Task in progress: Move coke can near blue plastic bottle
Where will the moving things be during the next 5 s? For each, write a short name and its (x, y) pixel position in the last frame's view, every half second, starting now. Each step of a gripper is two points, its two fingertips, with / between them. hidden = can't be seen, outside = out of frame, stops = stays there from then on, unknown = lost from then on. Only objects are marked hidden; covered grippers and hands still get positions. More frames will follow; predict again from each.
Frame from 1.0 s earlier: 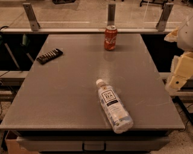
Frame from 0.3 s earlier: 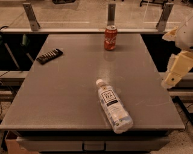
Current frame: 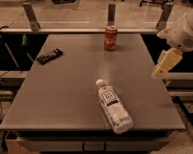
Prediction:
red coke can: (111, 38) (111, 38) (111, 38) (111, 38) (111, 38) (111, 38) (111, 35) (113, 31) (114, 27) (112, 32) (110, 42)
robot gripper: (154, 76)/(157, 35) (139, 59)/(150, 26) (130, 53)/(144, 23) (121, 51)/(137, 25) (109, 47)/(126, 28) (105, 45)/(117, 30) (105, 40)/(114, 29) (107, 35)/(114, 27) (109, 30)/(114, 24) (107, 34)/(113, 28) (105, 44)/(111, 38)

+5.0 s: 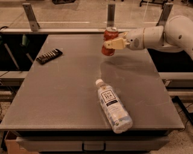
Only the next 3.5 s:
red coke can: (110, 42) (108, 53) (109, 61) (112, 65) (114, 69) (116, 73) (118, 75) (118, 75)
robot gripper: (105, 44)/(111, 38) (103, 57)/(110, 48) (105, 65)/(111, 54) (108, 70)/(113, 57) (111, 75)/(115, 60) (117, 79)/(118, 58) (126, 79)/(123, 49) (142, 48)/(141, 12)

